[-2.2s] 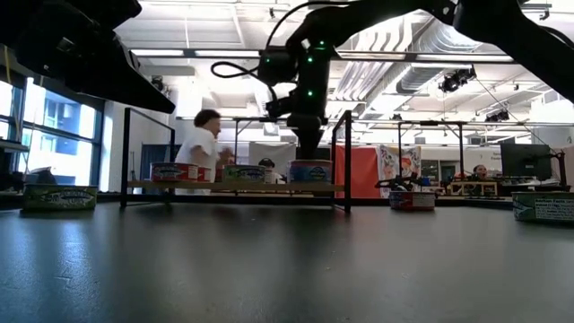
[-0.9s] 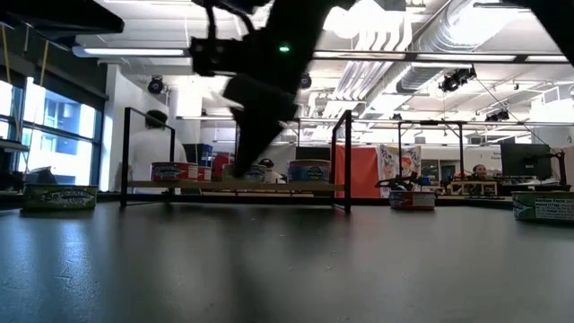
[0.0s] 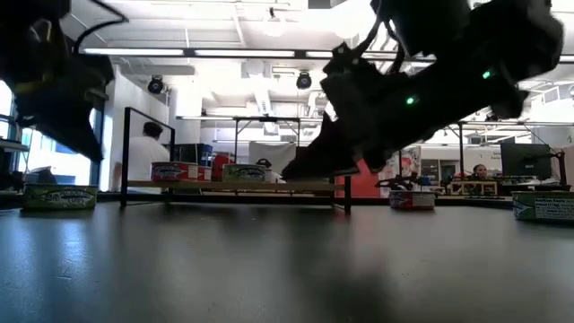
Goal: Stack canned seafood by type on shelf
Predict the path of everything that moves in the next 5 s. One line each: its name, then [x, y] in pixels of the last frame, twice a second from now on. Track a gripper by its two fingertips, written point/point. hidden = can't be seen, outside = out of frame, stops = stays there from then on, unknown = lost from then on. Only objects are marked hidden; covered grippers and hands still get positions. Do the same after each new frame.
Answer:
green tuna can: [60, 198] [79, 198] [127, 202] [154, 202] [158, 199] [168, 191] [182, 179] [189, 176] [213, 157] [230, 67] [251, 117]
left gripper: [99, 161]/[101, 156] [95, 181]/[101, 178] [122, 154]/[127, 150] [136, 142]/[141, 137] [141, 161]/[146, 156] [155, 162]/[161, 157] [181, 139]/[186, 133] [183, 123]/[188, 117] [163, 99]/[168, 93] [135, 126]/[140, 121] [135, 137]/[139, 132]
right gripper: [283, 179]/[282, 174] [282, 178]/[280, 173] [281, 174]/[279, 169] [263, 134]/[260, 127] [235, 70]/[231, 60] [221, 78]/[214, 56] [224, 172]/[212, 130] [212, 171]/[207, 139] [230, 148]/[233, 128] [230, 56]/[235, 48] [246, 114]/[253, 109]

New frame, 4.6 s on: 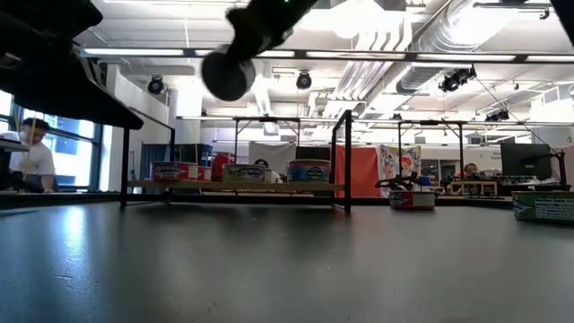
green tuna can: [228, 74] [257, 128] [254, 150] [254, 155] [254, 161] stops
left gripper: [138, 127]/[143, 123] [134, 139]/[138, 135] [135, 139]/[140, 135] [136, 138]/[140, 133] [136, 137]/[141, 132] [129, 118]/[134, 113] [131, 102]/[135, 96] [158, 83]/[161, 77] [153, 29]/[158, 23] outside outside
right gripper: [227, 63]/[233, 56] [251, 127]/[258, 123] [254, 154]/[264, 151] [246, 140]/[261, 140] [238, 126]/[257, 128] [344, 128]/[354, 127] [434, 133]/[436, 128] [441, 141]/[438, 133] [379, 119]/[374, 109] [386, 129]/[382, 118] [420, 153]/[421, 145]

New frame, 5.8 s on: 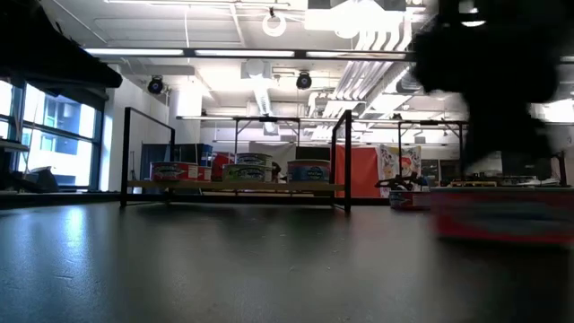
red seafood can: [505, 214] [350, 207] [332, 207] [247, 203] [205, 203] [211, 203] [209, 195] [193, 160] [190, 129] [195, 139] [191, 155]
left gripper: [117, 85]/[121, 79] [128, 85]/[132, 79] [173, 118]/[177, 113] [200, 131]/[206, 125] [170, 155]/[184, 142] [177, 192]/[192, 175] [184, 192]/[192, 179] [174, 154]/[180, 147] [181, 122]/[189, 119] [195, 132]/[200, 129] [194, 149]/[199, 146]
right gripper: [475, 190]/[484, 188] [350, 119]/[347, 114] [414, 188]/[411, 180] [293, 202]/[291, 196] [265, 204]/[263, 199] [270, 205]/[267, 200] stops

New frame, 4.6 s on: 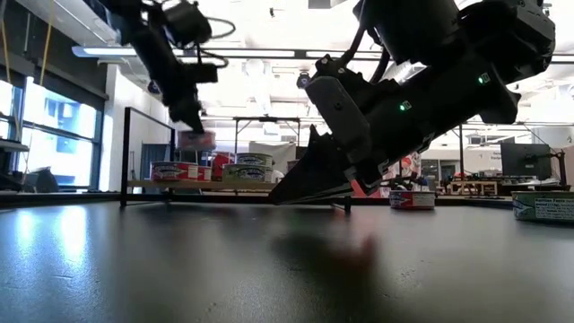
red seafood can: [196, 141] [191, 157] stops
green tuna can: [550, 207] [550, 207] [550, 207] [550, 207] [550, 207] [550, 207] [550, 207] [550, 207] [531, 207] [449, 209] [411, 211]
left gripper: [197, 134]/[203, 131] [193, 151]/[199, 148] [199, 135]/[204, 131] [205, 103]/[210, 100] [208, 46]/[215, 41] [214, 19]/[219, 10] [224, 4]/[230, 0] [169, 36]/[175, 30] [177, 71]/[182, 64] [205, 90]/[210, 83] [234, 106]/[240, 99]
right gripper: [272, 203]/[268, 197] [272, 203]/[268, 197] [272, 201]/[269, 196] [275, 175]/[272, 169] [285, 75]/[281, 68] [281, 65]/[277, 57] [307, 50]/[299, 40] [463, 153]/[463, 149] [540, 192]/[547, 190] [458, 162]/[460, 158] [452, 167]/[446, 160]

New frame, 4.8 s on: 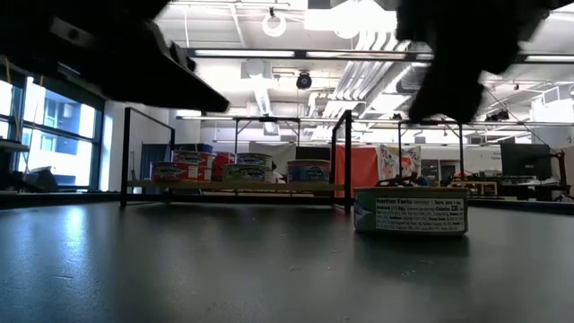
green tuna can: [411, 211] [411, 211] [234, 203] [228, 203] [231, 202] [231, 181] [231, 160] [230, 149] [226, 179] [222, 202] [222, 200]
left gripper: [223, 110]/[229, 104] [251, 100]/[257, 92] [249, 114]/[256, 109] [215, 190]/[234, 171] [214, 200]/[222, 188] [217, 175]/[223, 164] [219, 150]/[225, 141] [219, 133]/[226, 126] [211, 148]/[224, 140] [205, 163]/[221, 154] [204, 177]/[216, 169]
right gripper: [413, 122]/[409, 115] [509, 234]/[500, 228] [322, 168]/[318, 163] [306, 203]/[303, 197] [301, 223]/[296, 215] [293, 215]/[289, 209] [285, 208]/[281, 202] [279, 202]/[275, 196] stops

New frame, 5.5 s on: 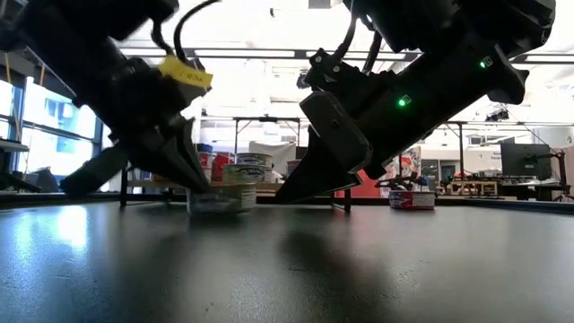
green tuna can: [222, 198] [232, 175] [243, 152] stops
left gripper: [203, 191]/[210, 184] [217, 170]/[224, 164] [230, 149]/[238, 144] [235, 150]/[243, 147] [229, 149]/[245, 145] [235, 138]/[252, 134] [248, 133]/[260, 132] [253, 146]/[257, 144] [249, 147]/[255, 146] [246, 149]/[252, 147] [244, 150]/[250, 148]

